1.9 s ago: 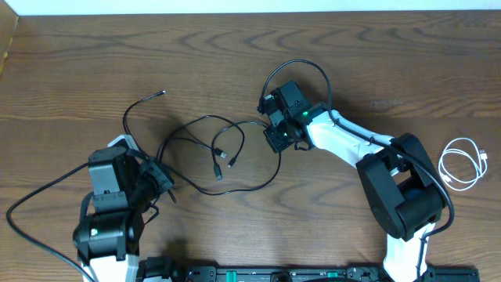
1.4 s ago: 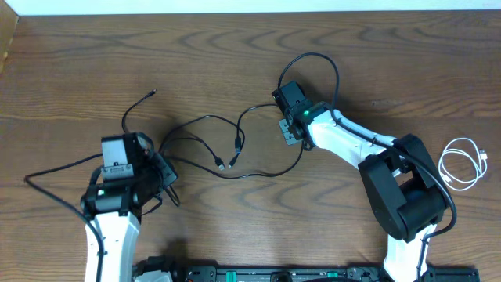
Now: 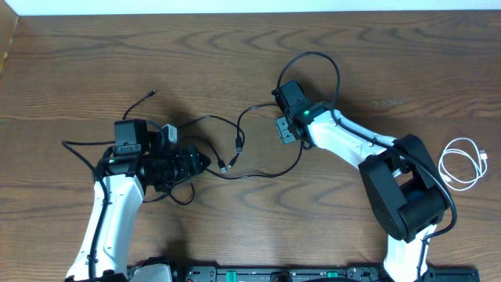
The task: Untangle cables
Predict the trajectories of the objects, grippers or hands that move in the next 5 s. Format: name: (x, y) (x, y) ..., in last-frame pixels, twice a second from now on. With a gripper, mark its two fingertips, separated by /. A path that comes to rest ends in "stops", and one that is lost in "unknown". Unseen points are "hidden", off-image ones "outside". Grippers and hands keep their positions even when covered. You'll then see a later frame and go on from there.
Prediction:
robot's left gripper: (187, 172)/(209, 161) (207, 165)/(212, 163) (200, 166)/(202, 166) (178, 174)/(179, 173) (170, 187)/(172, 186) (167, 201)/(183, 190) (159, 172)/(179, 159) (170, 157)/(171, 156) (160, 139)/(161, 139) (191, 134)/(193, 134) (204, 146)/(228, 143)

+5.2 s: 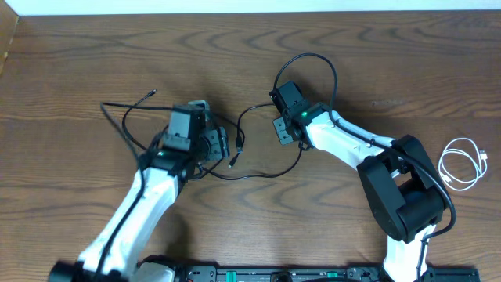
robot's left gripper: (201, 139)/(226, 136) (147, 170)/(174, 157) (161, 180)/(177, 171) (165, 180)/(180, 172) (161, 193)/(177, 186) (157, 180)/(178, 168) (114, 204)/(142, 174) stops
robot's right gripper: (283, 129)/(299, 123) (279, 130)/(301, 121) (274, 132)/(297, 123) (274, 133)/(297, 123) (273, 133)/(298, 122) (272, 133)/(298, 121) (269, 132)/(285, 122) (215, 150)/(227, 134) (186, 158)/(193, 149) (197, 145)/(198, 144) (193, 149)/(203, 136)

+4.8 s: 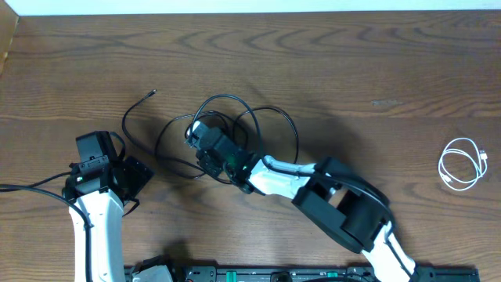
long black cable: (214, 145) (214, 145) (214, 145) (214, 145) (214, 145) (214, 145) (215, 145) (219, 144) (235, 142) (260, 140) (263, 143)
short black cable: (200, 143) (200, 143) (200, 143) (200, 143) (200, 143) (201, 143) (201, 144) (205, 142) (215, 139) (230, 140) (233, 143)
robot's right gripper: (199, 151)/(207, 142) (183, 156)/(191, 143) (180, 164)/(187, 152) (178, 171)/(184, 160) (180, 172)/(185, 161) (180, 172)/(185, 162) (184, 164)/(184, 164) (188, 159)/(188, 159) (219, 154)/(219, 154) (247, 163)/(247, 163) (249, 169)/(249, 169)

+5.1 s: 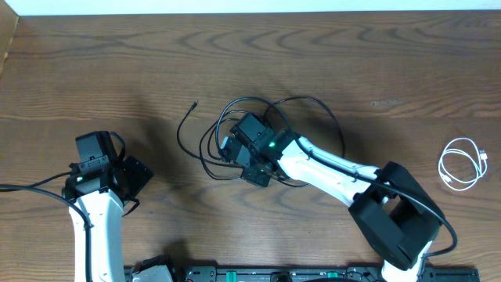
robot's left gripper: (113, 205)/(140, 175) (113, 205)/(140, 175) (113, 205)/(140, 175) (113, 205)/(140, 175) (113, 205)/(140, 175) (112, 202)/(139, 172) (173, 183)/(183, 172) (203, 180)/(215, 170) (212, 187)/(220, 181) (214, 191)/(218, 188) (212, 177)/(223, 170)
robot's right gripper: (250, 170)/(250, 170) (250, 180)/(253, 170) (249, 175)/(249, 175) (243, 175)/(243, 175) (241, 171)/(241, 171) stops

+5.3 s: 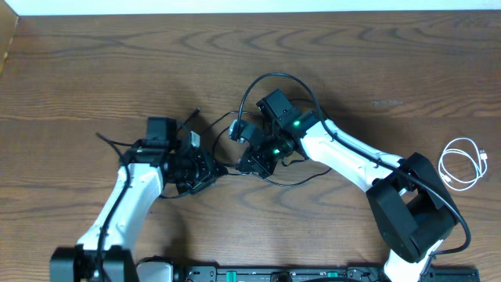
long black cable: (258, 146) (258, 148) (259, 149) (261, 152) (264, 156) (265, 157) (265, 156) (261, 155) (263, 156) (265, 158) (267, 160)
robot's left gripper: (216, 180)/(227, 172) (205, 191)/(214, 186) (207, 188)/(218, 183) (209, 173)/(220, 168) (207, 176)/(218, 171) (204, 181)/(215, 176) (204, 179)/(216, 172) (202, 178)/(215, 171) (203, 176)/(219, 167) stops
robot's right gripper: (240, 169)/(240, 169) (239, 168)/(239, 168) (229, 173)/(229, 173) (227, 175)/(227, 175) (227, 173)/(229, 170) (229, 172)/(233, 167) (221, 179)/(226, 173) (225, 175)/(225, 175) (228, 170)/(228, 170) (220, 182)/(221, 181) (221, 181)/(221, 181)

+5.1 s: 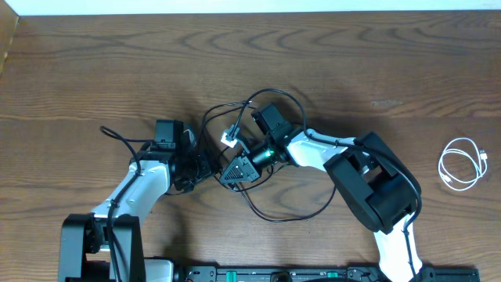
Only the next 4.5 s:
long black cable: (268, 161) (269, 159) (270, 158) (271, 151) (257, 129) (275, 114) (301, 114) (324, 135) (341, 138) (351, 137)
short black cable: (235, 152) (231, 157) (227, 164) (226, 170) (228, 173) (230, 166) (231, 161) (231, 161) (233, 162) (235, 163)
robot's left gripper: (203, 176)/(219, 167) (188, 186)/(203, 178) (179, 187)/(187, 182) stops
robot's right gripper: (221, 180)/(221, 180) (225, 174)/(225, 174) (230, 168)/(230, 168) (231, 151)/(231, 151) (234, 123)/(234, 123) (282, 72)/(282, 72) (331, 81)/(331, 81) (365, 102)/(365, 102) (387, 123)/(387, 123) (384, 133)/(403, 132)

